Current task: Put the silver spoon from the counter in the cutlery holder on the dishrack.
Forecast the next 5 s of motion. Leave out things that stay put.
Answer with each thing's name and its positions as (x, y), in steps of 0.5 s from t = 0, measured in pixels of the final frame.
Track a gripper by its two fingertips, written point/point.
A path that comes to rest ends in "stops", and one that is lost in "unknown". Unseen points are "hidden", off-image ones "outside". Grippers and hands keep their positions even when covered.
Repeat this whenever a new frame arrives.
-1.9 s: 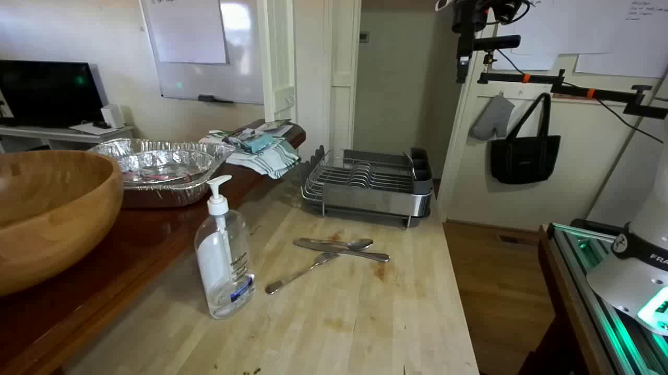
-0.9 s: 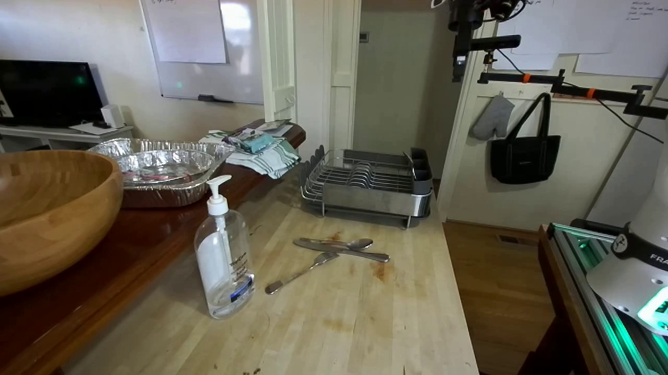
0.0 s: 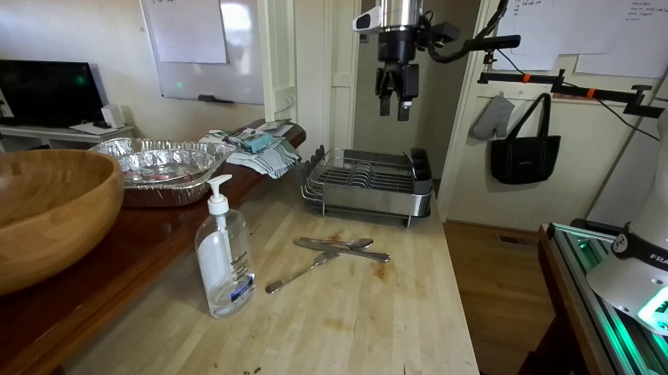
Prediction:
gripper: (385, 116)/(402, 121) (382, 116)/(400, 121) (372, 129)/(389, 134) (355, 159)/(363, 166) (349, 167)/(353, 175) (352, 172)/(351, 178) (356, 190)/(349, 197) (353, 202)/(345, 211) (349, 209)/(341, 220) (350, 209)/(342, 221) (360, 223)/(351, 238)

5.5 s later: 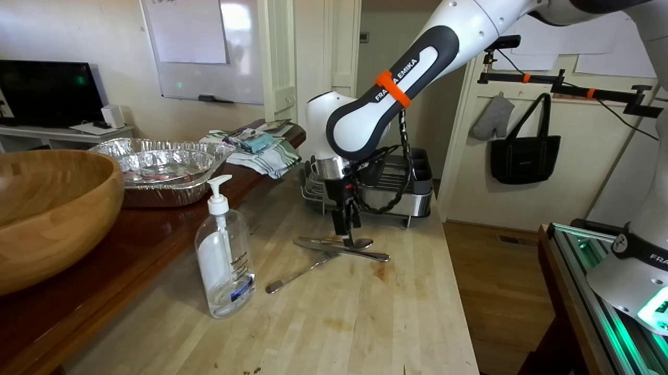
gripper: (357, 227)/(350, 245) (343, 232)/(336, 250) (330, 238)/(325, 256) (331, 244)/(327, 263) (331, 248)/(328, 266) (323, 255)/(321, 274) (320, 249)/(317, 267) (326, 230)/(319, 246) (336, 230)/(328, 247) (339, 234)/(332, 251) (345, 237)/(339, 252)

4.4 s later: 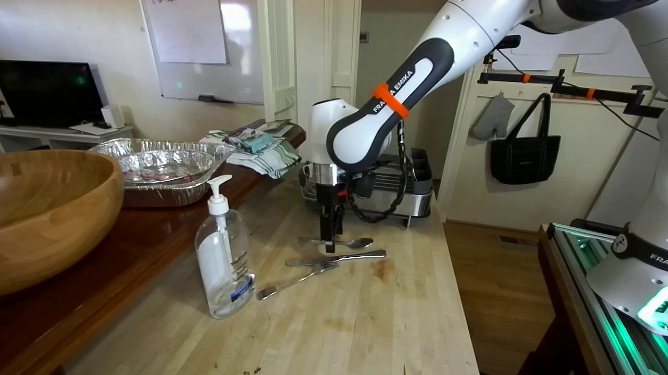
silver spoon: (341, 243) (341, 243) (341, 245) (342, 246) (342, 238) (341, 226) (360, 208) (389, 188) (411, 172) (429, 157) (443, 145)
gripper: (338, 234)/(331, 251) (344, 235)/(338, 252) (346, 244)/(343, 250) (347, 246)/(346, 248) (344, 239)/(343, 241) (339, 230)/(339, 231) (360, 208)/(359, 209) (389, 188)/(389, 188) (415, 172)/(415, 172) (433, 157)/(432, 157) (449, 145)/(449, 144)

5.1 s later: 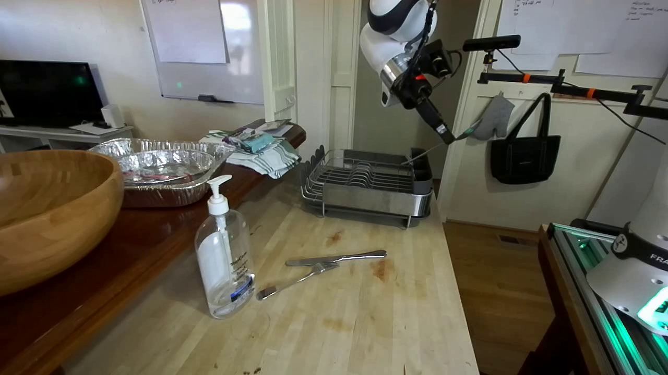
silver spoon: (447, 142) (452, 140) (457, 139) (460, 138) (456, 142) (452, 144) (448, 146) (443, 150) (439, 155) stops
gripper: (453, 143)/(452, 142) (464, 138)/(463, 137) (468, 135)/(467, 134) (469, 138)/(467, 137) (462, 143)/(461, 142) (461, 144)/(459, 143) (457, 144)/(456, 144) (452, 147)/(450, 147) (447, 152)/(445, 152) (448, 156)/(446, 157) (448, 157)/(446, 158)

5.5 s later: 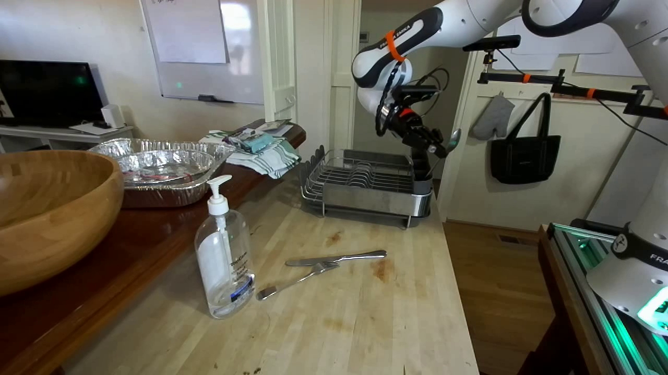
silver spoon: (437, 160) (436, 164) (434, 166) (433, 168) (432, 170) (430, 174) (424, 184) (420, 188) stops
gripper: (448, 156)/(445, 156) (446, 158)/(444, 159) (444, 161)/(442, 162) (442, 162)/(440, 162) (441, 163)/(438, 163) (439, 165)/(437, 166) (439, 165)/(434, 167) (442, 160)/(423, 167) (440, 153)/(417, 162) (431, 136)/(409, 147) (405, 132)/(385, 143)

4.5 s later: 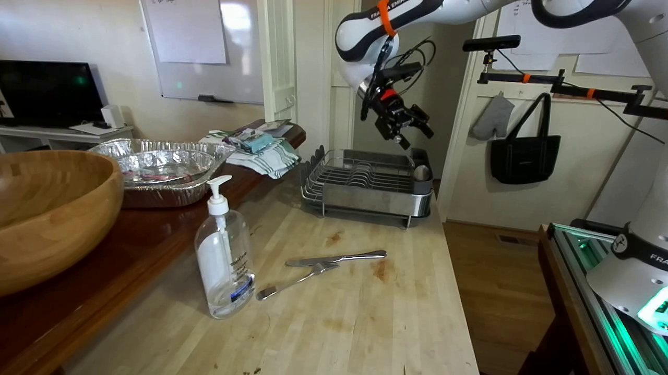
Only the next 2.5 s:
gripper: (432, 137)/(410, 148) (407, 131)/(387, 143) (371, 140)/(351, 149) (356, 151)/(337, 160) (359, 165)/(341, 173) (360, 168)/(343, 176)

